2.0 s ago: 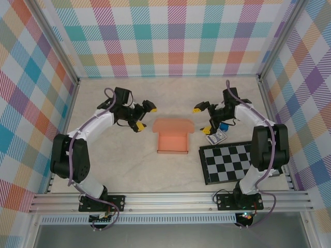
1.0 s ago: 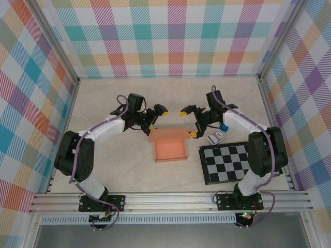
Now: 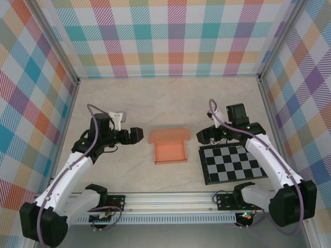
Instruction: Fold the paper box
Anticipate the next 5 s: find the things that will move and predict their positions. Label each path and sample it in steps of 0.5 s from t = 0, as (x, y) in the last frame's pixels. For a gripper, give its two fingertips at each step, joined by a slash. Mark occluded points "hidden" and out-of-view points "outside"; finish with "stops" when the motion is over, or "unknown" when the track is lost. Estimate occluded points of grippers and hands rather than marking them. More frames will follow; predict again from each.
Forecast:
salmon paper box: (170, 145) (170, 145) (170, 145) (170, 145) (170, 140) (169, 136) (169, 137) (170, 132) (170, 127) stops
robot's left gripper: (129, 132)/(143, 132) (143, 136)/(155, 141) (148, 137)/(155, 140) (152, 136)/(154, 138) (153, 132)/(153, 133) (154, 127)/(154, 127) (154, 127)/(154, 127) (157, 123)/(157, 123) (159, 120)/(159, 120) stops
robot's right gripper: (197, 136)/(210, 129) (189, 141)/(196, 133) (185, 136)/(191, 132) (183, 136)/(187, 135) (183, 130)/(185, 130) (183, 126)/(184, 126) (182, 128)/(184, 128) (183, 126)/(185, 126) (185, 122)/(186, 121) (181, 125)/(188, 123) (180, 136)/(191, 129)

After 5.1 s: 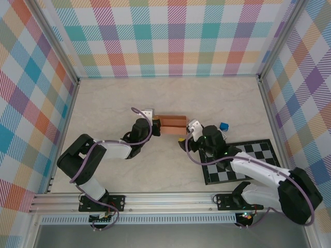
salmon paper box: (171, 125) (172, 125) (173, 125) (173, 125) (173, 126) (174, 127) (173, 124) (171, 125) (170, 130) (169, 138) (169, 140)
robot's left gripper: (158, 119)/(158, 119) (159, 118)/(160, 118) (160, 119)/(160, 119) (160, 118)/(160, 118) (161, 118)/(161, 118) (159, 121)/(163, 122) (153, 119)/(162, 124) (142, 118)/(154, 135) (147, 122)/(151, 141) (155, 131)/(156, 146) (160, 135)/(160, 145)
robot's right gripper: (180, 139)/(191, 129) (189, 144)/(197, 126) (180, 129)/(184, 110) (181, 136)/(183, 118) (181, 138)/(183, 120) (182, 137)/(184, 122) (182, 131)/(184, 120) (182, 132)/(183, 123) (180, 137)/(180, 129) (178, 141)/(177, 134) (178, 143)/(177, 135)

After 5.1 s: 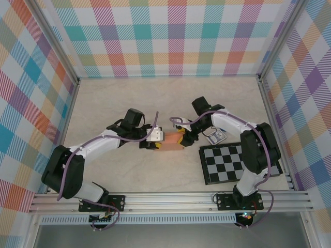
robot's right gripper: (178, 143)/(178, 135) (182, 145)/(182, 129) (190, 118)/(205, 115) (189, 124)/(196, 132) (184, 126)/(189, 133) (182, 127)/(187, 135) (182, 128)/(187, 135) (180, 128)/(185, 136) (179, 127)/(184, 135) (179, 129)/(185, 136) (182, 131)/(188, 137)

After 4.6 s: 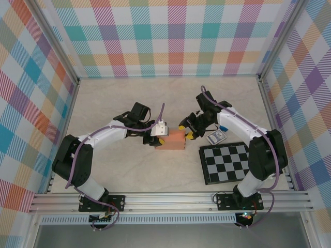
robot's right gripper: (180, 130)/(185, 136) (183, 132)/(188, 136) (186, 129)/(194, 133) (190, 135)/(196, 135) (186, 132)/(192, 132) (186, 132)/(190, 131) (188, 136)/(193, 135) (186, 127)/(193, 127) (188, 137)/(193, 136) (188, 134)/(189, 134) (189, 133)/(189, 133)

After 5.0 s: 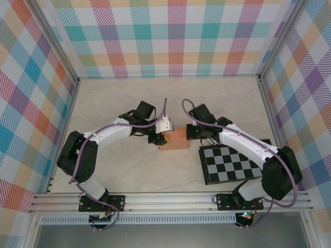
salmon paper box: (174, 138) (172, 139) (172, 138) (174, 137) (173, 135) (172, 134) (171, 133) stops
robot's left gripper: (168, 133)/(168, 141) (164, 127)/(169, 139) (146, 116)/(156, 119) (149, 129)/(157, 125) (154, 128)/(160, 124) (156, 127)/(161, 123) (153, 119)/(160, 115) (152, 120)/(158, 116) (153, 124)/(158, 119) (154, 123)/(159, 119) (155, 124)/(159, 120)
robot's right gripper: (189, 133)/(189, 133) (188, 134)/(188, 134) (189, 135)/(189, 135) (191, 134)/(191, 134) (189, 133)/(189, 133) (187, 132)/(188, 132) (187, 131)/(187, 131) (187, 127)/(187, 127) stops

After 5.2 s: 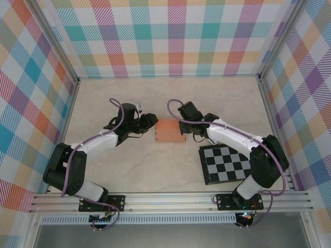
robot's left gripper: (155, 123)/(159, 120) (157, 126)/(161, 124) stops
robot's right gripper: (186, 125)/(186, 125) (186, 123)/(187, 123) (187, 125)/(188, 124) (187, 126)/(193, 126) (192, 117)/(202, 120) (186, 116)/(194, 122) (185, 116)/(190, 122) (185, 118)/(189, 123) stops

